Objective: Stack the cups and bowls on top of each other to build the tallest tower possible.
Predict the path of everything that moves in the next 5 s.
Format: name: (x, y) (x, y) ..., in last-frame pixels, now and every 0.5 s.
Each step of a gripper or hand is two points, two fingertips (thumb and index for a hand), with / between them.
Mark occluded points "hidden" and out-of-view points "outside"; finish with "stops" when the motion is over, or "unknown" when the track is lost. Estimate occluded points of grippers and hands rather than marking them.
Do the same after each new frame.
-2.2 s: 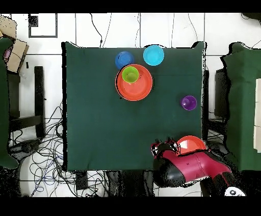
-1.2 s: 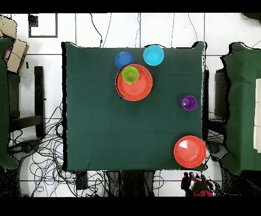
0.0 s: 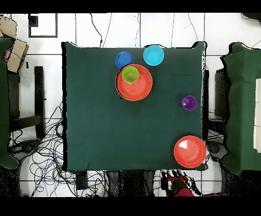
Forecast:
red and black robot hand: (163, 172)/(168, 172) (158, 175)/(162, 174) (161, 174)/(166, 174) (164, 169)/(171, 168) (171, 162)/(181, 161) (173, 158)/(184, 157) (172, 157)/(182, 155) (167, 157)/(178, 156) (168, 159)/(178, 157) (170, 161)/(180, 158) (172, 159)/(182, 155)
gripper: (168, 172)/(175, 172) (162, 176)/(169, 175) (165, 175)/(172, 175) (167, 170)/(174, 170) (172, 161)/(179, 161) (175, 157)/(183, 157) (172, 156)/(180, 156) (168, 157)/(175, 157) (170, 159)/(177, 159) (171, 161)/(178, 159) (172, 158)/(179, 155)

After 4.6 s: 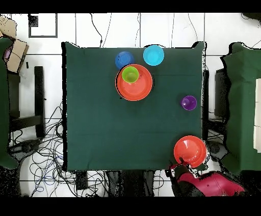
red and black robot hand: (170, 161)/(181, 158) (173, 158)/(182, 154) (175, 157)/(185, 152) (173, 158)/(183, 153) (171, 164)/(181, 159) (170, 172)/(174, 171) (167, 177)/(171, 177) (164, 182)/(169, 182) (163, 186)/(168, 185) (162, 189)/(167, 187) (163, 190)/(167, 189)
gripper: (171, 161)/(178, 159) (173, 158)/(179, 155) (177, 157)/(184, 154) (173, 155)/(181, 154) (172, 163)/(179, 162) (174, 172)/(181, 171) (171, 178)/(178, 178) (166, 184)/(173, 182) (166, 181)/(173, 177) (167, 176)/(173, 172) (169, 177)/(175, 173)

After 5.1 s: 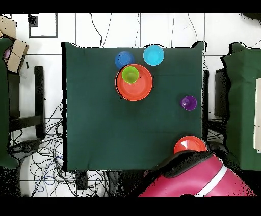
gripper: (170, 177)/(176, 173) (177, 177)/(184, 174) (177, 177)/(184, 175) (176, 181)/(183, 179) (173, 190)/(180, 187) (172, 190)/(179, 188) (177, 199)/(184, 198) outside outside outside outside

